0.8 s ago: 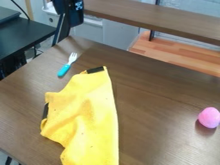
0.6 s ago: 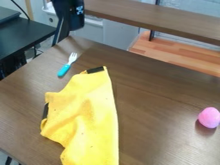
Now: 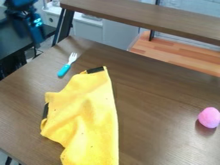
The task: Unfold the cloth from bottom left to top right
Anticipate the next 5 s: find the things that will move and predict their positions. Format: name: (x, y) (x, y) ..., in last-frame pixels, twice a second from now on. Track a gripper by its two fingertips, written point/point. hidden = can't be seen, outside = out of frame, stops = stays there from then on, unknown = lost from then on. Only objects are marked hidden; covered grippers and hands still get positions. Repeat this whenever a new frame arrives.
yellow cloth: (86, 119) (86, 119) (86, 119) (86, 118) (86, 118) (85, 117) (87, 117) (90, 117) (94, 118) (102, 114) (108, 111)
black robot gripper: (22, 37)/(40, 42) (6, 71)/(25, 75) (8, 90)/(26, 94) (21, 98)/(38, 101) (31, 100)/(43, 101) (40, 102)/(47, 102) (56, 101)/(60, 99) (81, 93)/(85, 92) (106, 85)/(110, 84) (131, 87)/(135, 87) (150, 90)/(154, 90)

